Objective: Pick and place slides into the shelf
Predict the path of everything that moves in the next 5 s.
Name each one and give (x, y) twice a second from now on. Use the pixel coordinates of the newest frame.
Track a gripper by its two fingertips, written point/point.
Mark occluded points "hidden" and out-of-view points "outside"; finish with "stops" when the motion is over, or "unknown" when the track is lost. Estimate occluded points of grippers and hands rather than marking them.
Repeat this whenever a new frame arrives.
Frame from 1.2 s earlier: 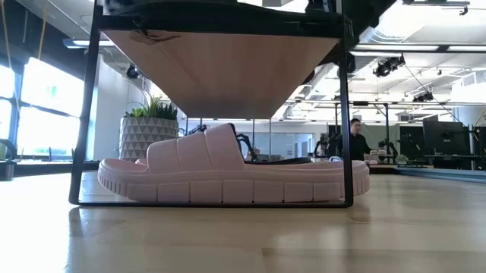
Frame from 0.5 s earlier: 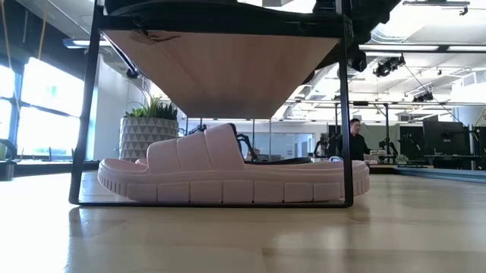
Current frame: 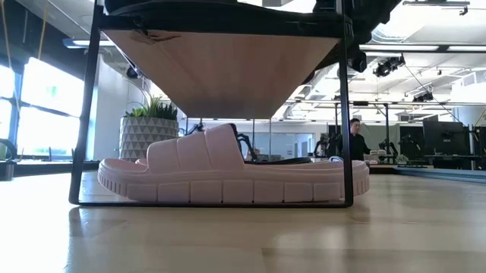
robot's left gripper: (142, 76)/(145, 76) (143, 76)/(145, 75) (145, 76)/(148, 75) (145, 76)/(148, 75) (146, 76)/(148, 74) (144, 76)/(147, 73) (145, 54)/(149, 49) outside outside outside outside
robot's right gripper: (312, 69)/(312, 69) (312, 69)/(312, 69) (314, 64)/(314, 64) (305, 84)/(305, 84) (303, 84)/(303, 84) (304, 83)/(304, 83) (317, 72)/(317, 72) (342, 9)/(342, 9) outside outside outside

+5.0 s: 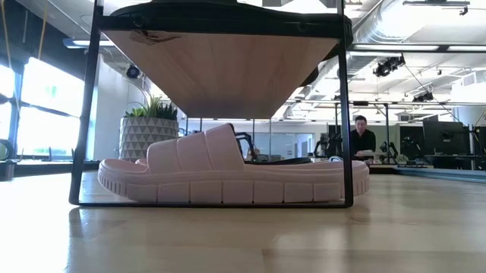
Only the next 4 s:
robot's left gripper: outside outside outside (122, 13)/(122, 13) (127, 42)/(127, 42) (127, 69)/(127, 69) stops
robot's right gripper: outside outside outside (389, 2)/(389, 2) (379, 28)/(379, 28) (374, 79)/(374, 79) (375, 83)/(375, 83) stops

